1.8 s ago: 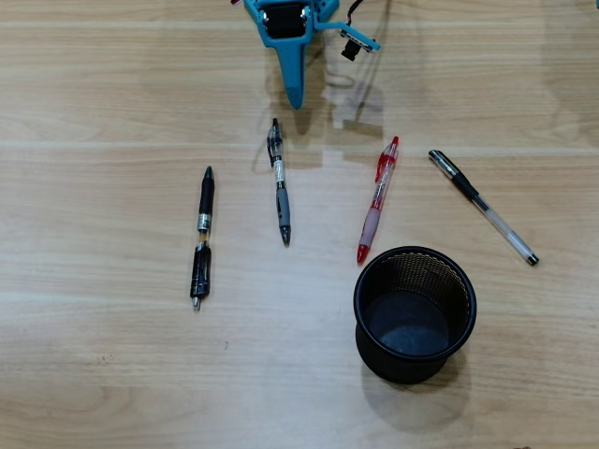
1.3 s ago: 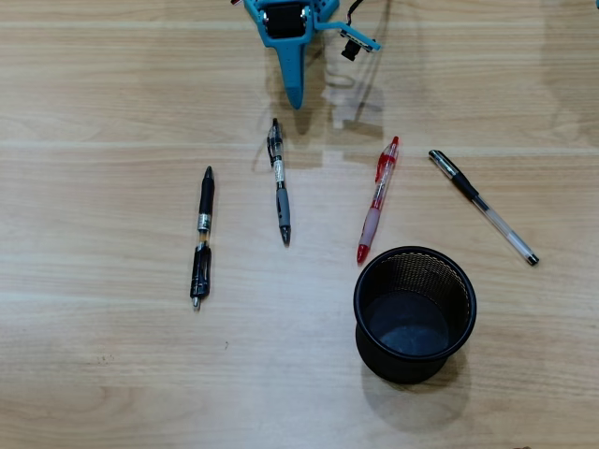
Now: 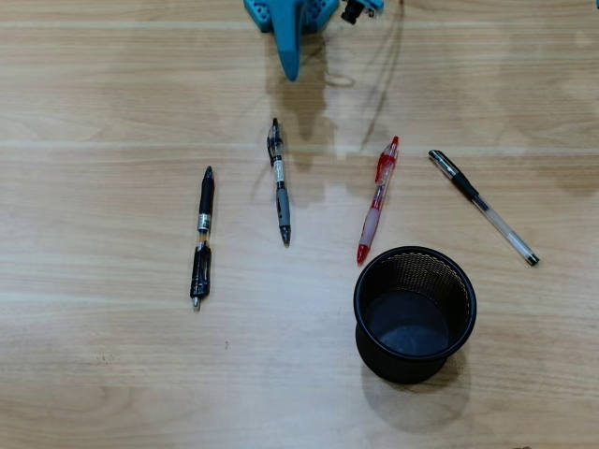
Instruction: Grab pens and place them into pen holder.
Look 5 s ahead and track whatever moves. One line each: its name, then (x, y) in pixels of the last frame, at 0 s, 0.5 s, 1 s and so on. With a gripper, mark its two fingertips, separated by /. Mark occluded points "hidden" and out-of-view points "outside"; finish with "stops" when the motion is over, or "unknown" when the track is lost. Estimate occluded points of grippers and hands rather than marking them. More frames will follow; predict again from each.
black retractable pen: (203, 238) (203, 238) (203, 238) (203, 238) (203, 238) (203, 238) (204, 237) (210, 236) (215, 234) (225, 228) (213, 215)
blue robot gripper: (291, 80)/(293, 79) (284, 68)/(290, 68) (277, 40)/(284, 40) (255, 74)/(263, 74) (213, 185)/(227, 185) (178, 191)/(201, 188) (181, 199)/(218, 194) (192, 210)/(224, 205) (203, 220)/(229, 217) (218, 220)/(232, 219) (208, 213)/(226, 212)

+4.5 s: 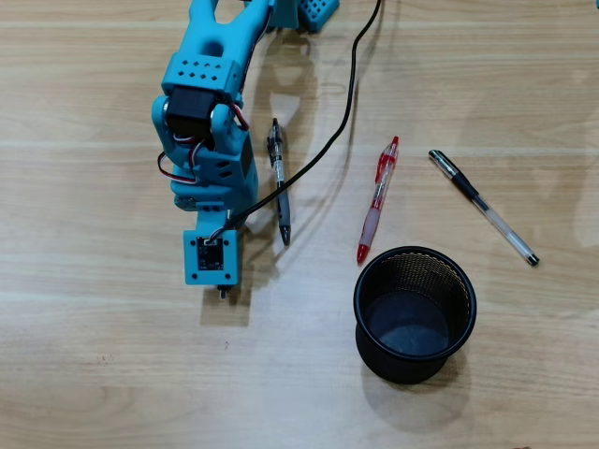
black retractable pen: (225, 228) (213, 215) (232, 143) (331, 131) (443, 143) (449, 264) (406, 303) (404, 323) stops
blue robot gripper: (218, 220)/(232, 219) (208, 213)/(226, 212) (220, 154)/(243, 154) (317, 143)/(343, 138) (425, 171)/(452, 159) (443, 279)/(469, 263) (434, 317)/(469, 303) (440, 288)/(456, 285) (336, 137)/(346, 137) (277, 88)/(285, 88) (263, 117)/(272, 115)

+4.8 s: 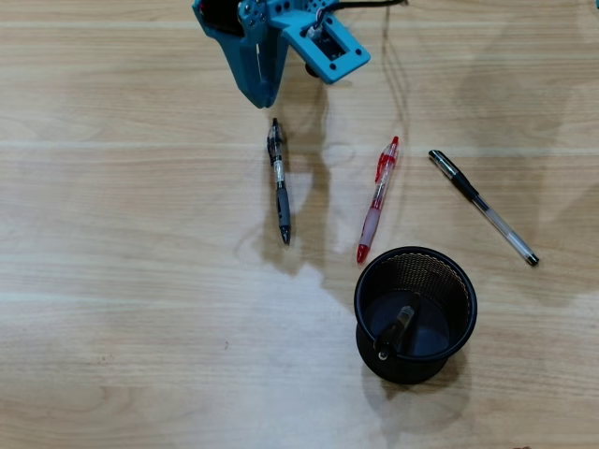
pen with grey grip: (280, 181) (280, 181) (280, 181) (280, 181) (280, 181) hidden hidden hidden (320, 146) (386, 201) (451, 256)
blue robot gripper: (261, 107)/(269, 106) (265, 133)/(277, 130) (266, 159)/(285, 152) (261, 176)/(291, 165) (267, 181)/(290, 173) (276, 178)/(292, 173) (279, 181)/(293, 176) (286, 165)/(303, 158) (309, 153)/(328, 143) (374, 212)/(395, 202) (439, 271)/(463, 261)

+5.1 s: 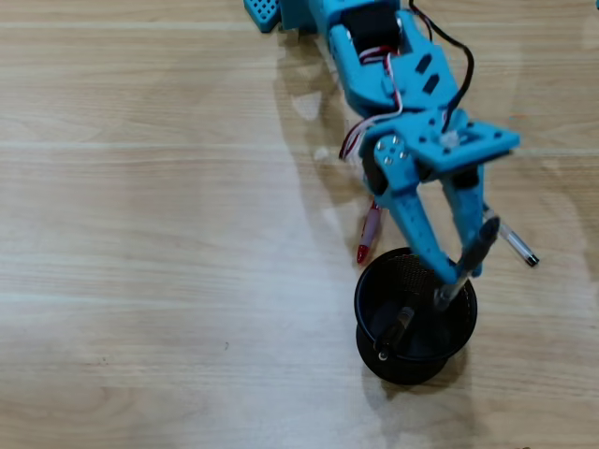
pen with grey grip: (464, 268) (438, 311) (405, 335) stops
blue robot gripper: (452, 283)/(476, 273) (428, 324)/(449, 311) (412, 320)/(447, 307) (384, 162)/(408, 156) (357, 5)/(369, 6) (370, 81)/(381, 81) (392, 144)/(404, 142) (393, 174)/(410, 172) (379, 184)/(403, 181) (366, 194)/(396, 190) (373, 194)/(395, 191)

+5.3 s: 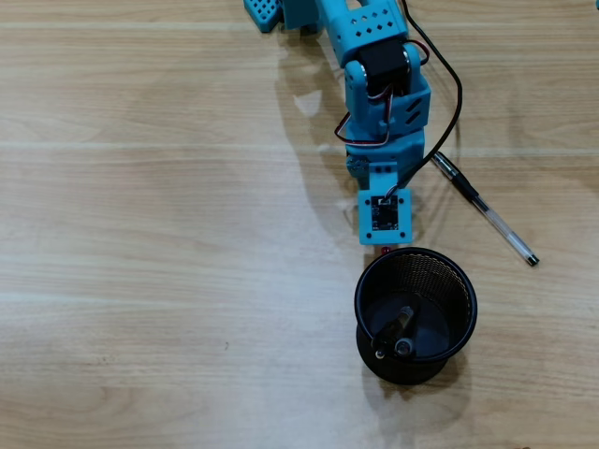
red pen: (388, 194) (382, 172) (368, 103) (407, 127) (457, 204) (431, 243) (423, 271) (402, 298) (383, 320) stops
blue robot gripper: (380, 192)/(395, 191) (373, 168)/(390, 167) (359, 109)/(379, 106) (398, 138)/(419, 131) (445, 217)/(469, 208) (418, 258)/(443, 251) (411, 285)/(436, 277) (407, 291)/(434, 282) (410, 285)/(439, 274) (431, 219)/(449, 213) (437, 147)/(445, 146)

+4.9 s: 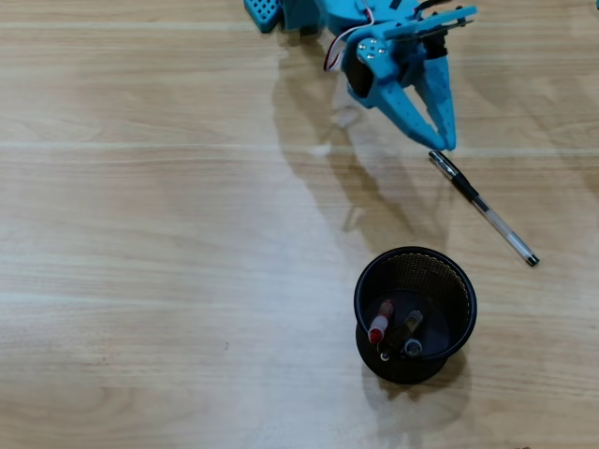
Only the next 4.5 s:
clear capped pen: (484, 207) (484, 207) (484, 207) (484, 207) (484, 207) (484, 207) (484, 206) (487, 203) (489, 202) (485, 170)
blue robot gripper: (443, 149)/(451, 149) (441, 130)/(448, 128) (477, 133)/(483, 130) (484, 160)/(491, 157) (471, 182)/(481, 176) (468, 190)/(485, 175) (467, 196)/(488, 176) (470, 198)/(484, 185) (471, 199)/(483, 190) (463, 168)/(477, 158)

